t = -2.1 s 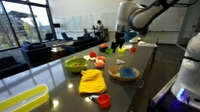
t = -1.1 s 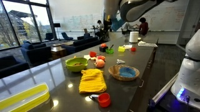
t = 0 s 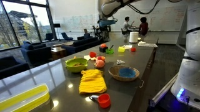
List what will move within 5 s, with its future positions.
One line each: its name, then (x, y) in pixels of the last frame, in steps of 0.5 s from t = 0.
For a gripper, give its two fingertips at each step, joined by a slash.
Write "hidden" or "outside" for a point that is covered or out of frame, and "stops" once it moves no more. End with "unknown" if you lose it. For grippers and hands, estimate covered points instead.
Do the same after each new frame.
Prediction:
gripper: (107, 36)/(100, 37) (108, 38)/(100, 36) (112, 35)/(105, 33) (112, 35)/(105, 33) (115, 32)/(109, 30) (115, 34)/(109, 33) (119, 37)/(112, 38) (113, 38)/(107, 37) (110, 38)/(105, 36) (116, 40)/(110, 39) (120, 40)/(115, 39)

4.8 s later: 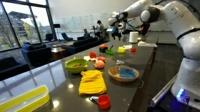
gripper: (120, 40)/(115, 39) (118, 39)/(114, 38) (118, 40)/(113, 38) (115, 40)/(111, 37) (115, 40)/(112, 38) (115, 40)/(112, 38) (115, 40)/(112, 38) (115, 40)/(112, 38) (115, 40)/(112, 38) (115, 40)/(112, 38) (115, 42)/(110, 40)

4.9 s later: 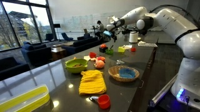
gripper: (115, 41)/(110, 39) (117, 44)/(113, 43) (115, 45)/(112, 43) (114, 46)/(111, 43) (115, 47)/(112, 44) (116, 48)/(112, 45) (118, 49)/(113, 48) (117, 48)/(112, 47) (113, 46)/(109, 43) stops

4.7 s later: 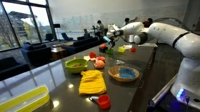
black serving spoon: (111, 49) (111, 49) (111, 49) (111, 48) (111, 48) (111, 48) (111, 48) (111, 48) (110, 47) (107, 46) (103, 47)
gripper: (113, 47)/(109, 44) (113, 48)/(110, 45) (114, 48)/(110, 46) (114, 49)/(111, 47) (113, 49)/(112, 48) (114, 49)/(112, 48) (114, 49)/(111, 48) (113, 49)/(112, 48) (112, 47)/(111, 46) (111, 42)/(109, 42) (106, 43)/(105, 43)

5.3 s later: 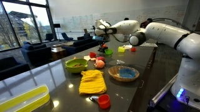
black serving spoon: (101, 48) (99, 50) (96, 51) (96, 50) (92, 51) (85, 54) hidden hidden (74, 47) (74, 51) (72, 52)
gripper: (103, 46)/(102, 45) (101, 48)/(99, 48) (97, 49)/(95, 50) (98, 49)/(97, 50) (93, 49)/(91, 50) (83, 52)/(82, 54) (76, 51)/(75, 53) (73, 43)/(71, 45) (72, 44)/(71, 46) (73, 50)/(72, 51) (73, 51)/(72, 52)

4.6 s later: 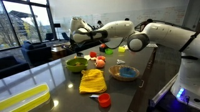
black serving spoon: (74, 52) (71, 52) (66, 53) (60, 53) (58, 53) (58, 53) (58, 54) (61, 58) (64, 59) (66, 60) (67, 62)
large green bowl: (77, 65) (77, 65) (76, 65) (75, 66) (74, 66) (74, 66) (74, 66) (73, 65) (73, 66) stops
gripper: (73, 50)/(72, 51) (73, 51)/(72, 52) (66, 52)/(65, 53) (59, 53)/(59, 54) (56, 51)/(56, 52) (53, 47)/(53, 48) (56, 51)/(56, 52) (60, 56)/(60, 57) (63, 58)/(62, 58) (65, 60)/(64, 60) (66, 61)/(65, 61)

